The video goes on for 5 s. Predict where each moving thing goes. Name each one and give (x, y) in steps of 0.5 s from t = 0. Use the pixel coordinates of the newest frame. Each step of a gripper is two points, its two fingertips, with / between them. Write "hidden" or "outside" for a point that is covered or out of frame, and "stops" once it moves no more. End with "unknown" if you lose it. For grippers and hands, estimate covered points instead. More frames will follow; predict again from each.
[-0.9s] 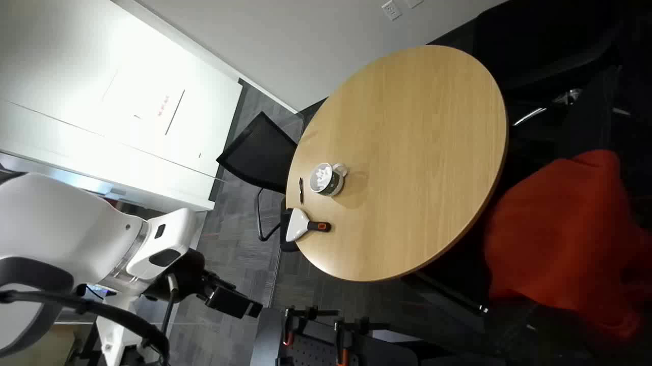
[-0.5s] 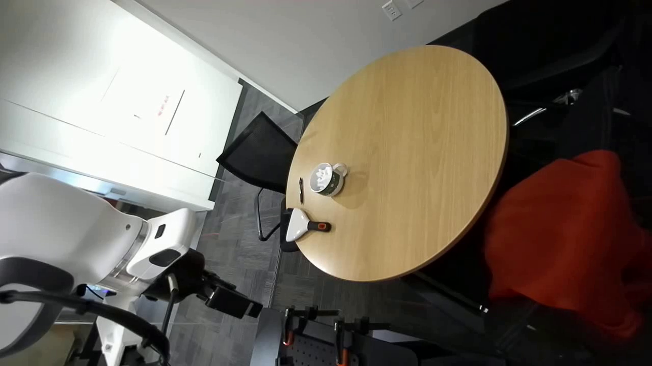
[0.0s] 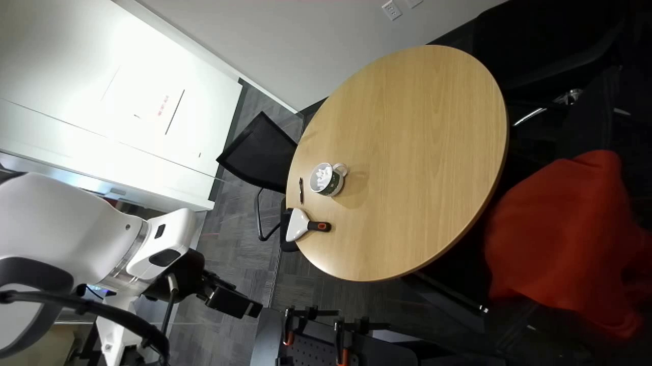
gripper: (259, 308)/(234, 291) (264, 297)/(239, 280) (322, 261)/(288, 235) (449, 302)/(389, 252) (447, 281)/(390, 240) (471, 244)/(419, 222) (535, 278)/(474, 242) (556, 283)/(494, 250) (563, 284)/(504, 253) (554, 280)/(526, 265) (547, 273)/(541, 270)

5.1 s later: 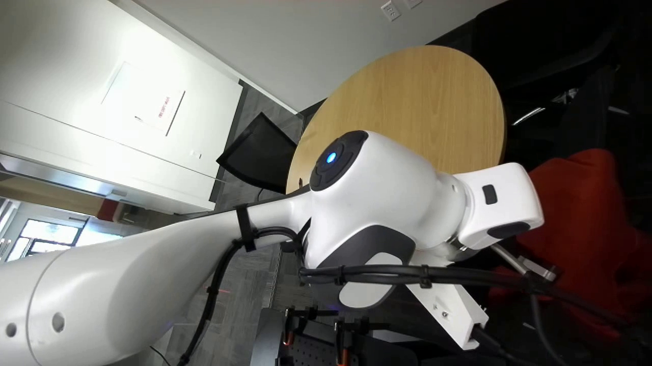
red hoodie: (567, 240) (566, 240) (538, 233) (503, 225) (470, 201) (366, 130) (349, 123) (389, 140) (413, 151) (424, 160) (430, 164)
gripper: (545, 272)/(539, 269) (494, 233)/(489, 230) (387, 175)/(383, 174) (356, 178)/(352, 176) (306, 125)/(302, 125) (216, 53)/(213, 54) (229, 57)/(226, 58) (304, 95)/(301, 96) (320, 111)/(317, 112) (341, 135)/(338, 135) (368, 163)/(364, 163)

